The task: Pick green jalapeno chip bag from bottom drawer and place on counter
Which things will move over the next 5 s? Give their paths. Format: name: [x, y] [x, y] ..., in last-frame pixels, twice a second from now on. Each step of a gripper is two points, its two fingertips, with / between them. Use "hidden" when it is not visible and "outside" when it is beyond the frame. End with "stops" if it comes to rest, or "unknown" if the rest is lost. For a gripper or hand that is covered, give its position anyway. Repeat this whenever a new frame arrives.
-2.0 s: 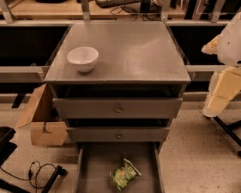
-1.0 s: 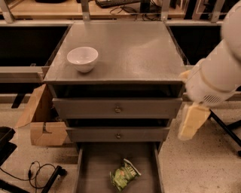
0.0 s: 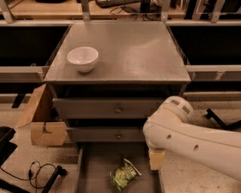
robot gripper with yellow fingers: [149, 120]/[154, 169] [150, 118]/[155, 167] [145, 121]/[148, 167] [131, 132]/[134, 172] [126, 146]/[128, 180] [125, 152]/[127, 185] [124, 158]/[127, 189] [123, 159]/[126, 188] [123, 159]/[126, 187] [122, 166]/[125, 185] [123, 176]/[124, 183]

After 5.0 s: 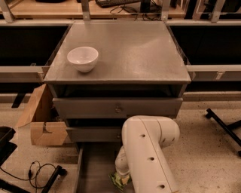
green jalapeno chip bag: [124, 176] [126, 175] [134, 175] [144, 175] [153, 160] [161, 138] [164, 131] [169, 113] [172, 80] [176, 40] [158, 15]
robot gripper with yellow fingers: [123, 176]/[124, 183] [125, 175]/[126, 181] [132, 175]/[134, 182] [143, 172]/[145, 180] [151, 156]/[153, 166] [158, 133]/[161, 144] [160, 126]/[163, 137] [165, 108]/[168, 121] [169, 75]/[172, 89] [173, 35]/[177, 50] [158, 13]/[161, 26]

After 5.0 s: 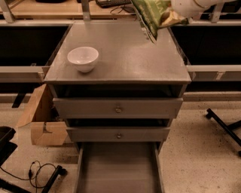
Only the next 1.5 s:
green jalapeno chip bag: [158, 15] [138, 19] [124, 22] [126, 17]
robot gripper with yellow fingers: [158, 13]/[161, 26] [139, 16]/[142, 27] [125, 20]/[127, 29] [126, 15]/[128, 24]

